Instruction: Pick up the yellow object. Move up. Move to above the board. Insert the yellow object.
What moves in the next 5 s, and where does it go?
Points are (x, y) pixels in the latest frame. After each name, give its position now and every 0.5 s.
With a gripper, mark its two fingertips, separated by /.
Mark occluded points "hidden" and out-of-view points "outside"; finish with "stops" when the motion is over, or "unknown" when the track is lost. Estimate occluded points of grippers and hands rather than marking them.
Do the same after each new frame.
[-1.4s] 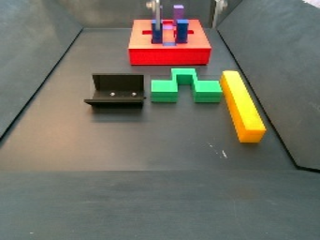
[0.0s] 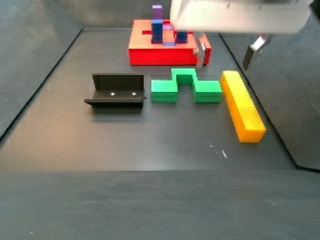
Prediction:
yellow rectangular bar: (242, 106) (242, 106) (242, 106) (242, 106) (242, 106) (242, 106) (243, 106) (244, 106) (245, 106) (243, 105) (247, 97)
gripper: (199, 66)/(242, 67) (209, 84)/(249, 84) (221, 88)/(259, 87) (223, 96)/(260, 95) (226, 102)/(263, 102) (222, 103)/(259, 103) (221, 101)/(257, 101) (230, 100)/(247, 100) stops

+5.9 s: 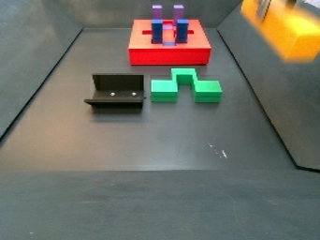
yellow rectangular bar: (282, 23) hidden hidden hidden hidden hidden (145, 0) (144, 0) (144, 1) (150, 2) (159, 4)
gripper: (261, 14)/(284, 13) outside outside outside outside outside outside outside outside outside (157, 2)/(169, 1)

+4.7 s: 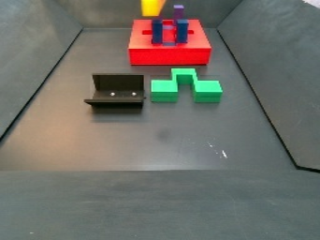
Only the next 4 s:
yellow rectangular bar: (154, 2) (162, 5) (166, 8) (170, 10) (170, 10) (169, 14) (167, 21) (167, 27) (168, 28)
gripper: outside (158, 2)/(171, 2) (158, 3)/(171, 2) (163, 7)/(175, 6) (162, 8)/(174, 6) (161, 13)/(173, 11) (159, 22)/(171, 20) (159, 25)/(171, 24) (161, 27)/(172, 25)

